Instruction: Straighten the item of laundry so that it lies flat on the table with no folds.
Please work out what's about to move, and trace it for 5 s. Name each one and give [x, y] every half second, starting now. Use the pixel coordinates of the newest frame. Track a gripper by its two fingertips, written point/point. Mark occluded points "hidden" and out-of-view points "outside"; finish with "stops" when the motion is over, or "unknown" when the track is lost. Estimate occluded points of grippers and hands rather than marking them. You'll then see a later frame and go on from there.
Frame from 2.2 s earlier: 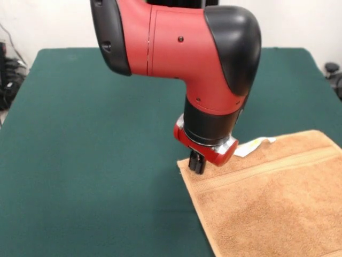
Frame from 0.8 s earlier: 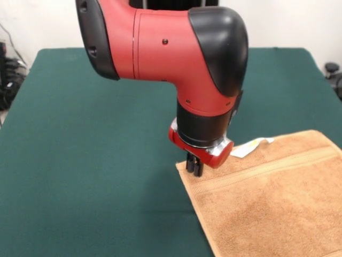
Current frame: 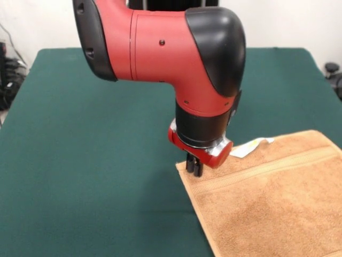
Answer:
gripper: [191, 176]/[191, 176] [191, 177]/[190, 176] [193, 178]/[189, 175] [192, 178]/[189, 176] [193, 177]/[190, 175] [193, 176]/[190, 174] [193, 176]/[190, 174] [193, 175]/[190, 172] [192, 147]/[186, 142] [204, 130]/[187, 118] [202, 131]/[186, 119]

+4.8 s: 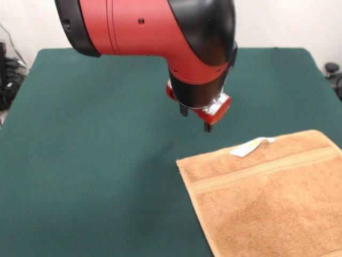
gripper: [203, 129]/[186, 117] [194, 127]/[193, 127] [190, 137]/[190, 137] [190, 153]/[181, 146] [194, 155]/[179, 144] [194, 157]/[179, 146] stops

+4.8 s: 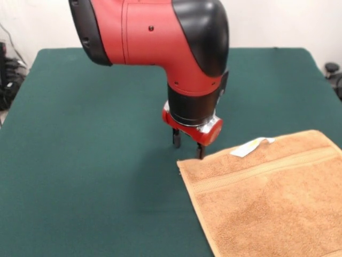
gripper: [194, 159]/[178, 148] [194, 159]/[178, 149] [193, 158]/[178, 148] [193, 158]/[178, 148] [197, 155]/[181, 145] [218, 128]/[201, 118] [232, 124]/[215, 115] [233, 144]/[215, 136] [233, 155]/[215, 147] stops

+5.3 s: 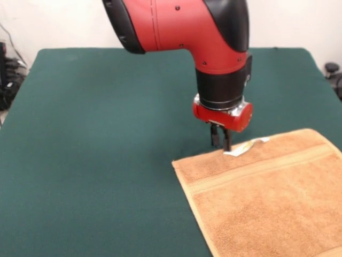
gripper: [227, 153]/[216, 148] [220, 152]/[220, 152] stops

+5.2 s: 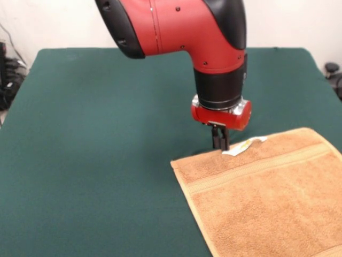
gripper: [220, 152]/[220, 152] [220, 152]/[220, 152] [220, 152]/[220, 152] [237, 154]/[218, 152] [237, 154]/[217, 152] [237, 155]/[217, 152] [237, 157]/[217, 154] [235, 159]/[218, 156] [235, 160]/[217, 157] [234, 160]/[217, 158] [235, 161]/[214, 158]

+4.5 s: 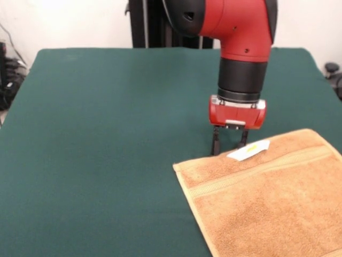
gripper: [235, 160]/[217, 158] [234, 161]/[215, 158] [235, 162]/[214, 159] [234, 163]/[214, 159] [232, 165]/[213, 160] [233, 165]/[214, 159] [228, 160]/[210, 153] [217, 151]/[200, 144] [202, 132]/[187, 124] [201, 133]/[186, 125] [200, 136]/[185, 126]

